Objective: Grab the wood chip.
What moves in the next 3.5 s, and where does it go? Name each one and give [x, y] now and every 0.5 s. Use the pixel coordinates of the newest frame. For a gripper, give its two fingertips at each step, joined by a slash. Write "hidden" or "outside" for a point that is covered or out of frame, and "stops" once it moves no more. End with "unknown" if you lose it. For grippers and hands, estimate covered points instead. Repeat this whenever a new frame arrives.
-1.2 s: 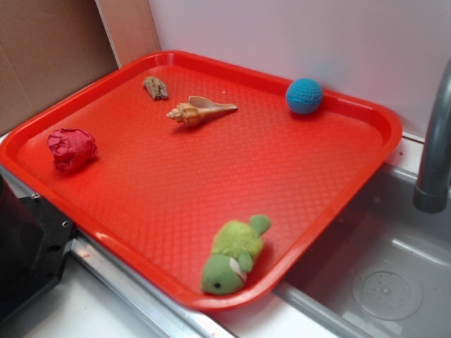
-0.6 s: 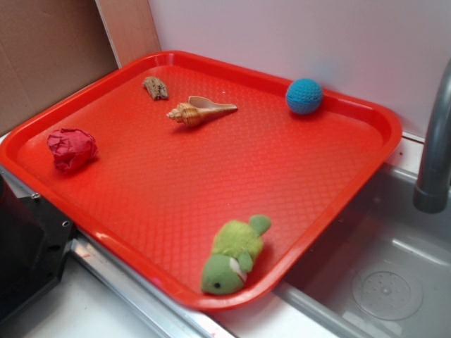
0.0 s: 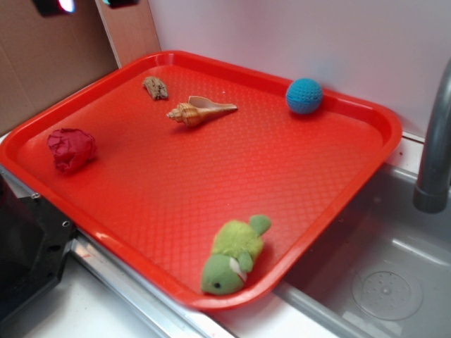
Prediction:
brown wood chip: [155, 88] [155, 88] [155, 88] [157, 88] [162, 87] [161, 93] [155, 51] [151, 7]
robot's right gripper: [75, 18]/[127, 10] [113, 71]/[160, 62] [119, 81]/[164, 73] [137, 90]/[180, 80] [152, 92]/[180, 86] [153, 95]/[176, 89] [136, 68]/[164, 62] outside

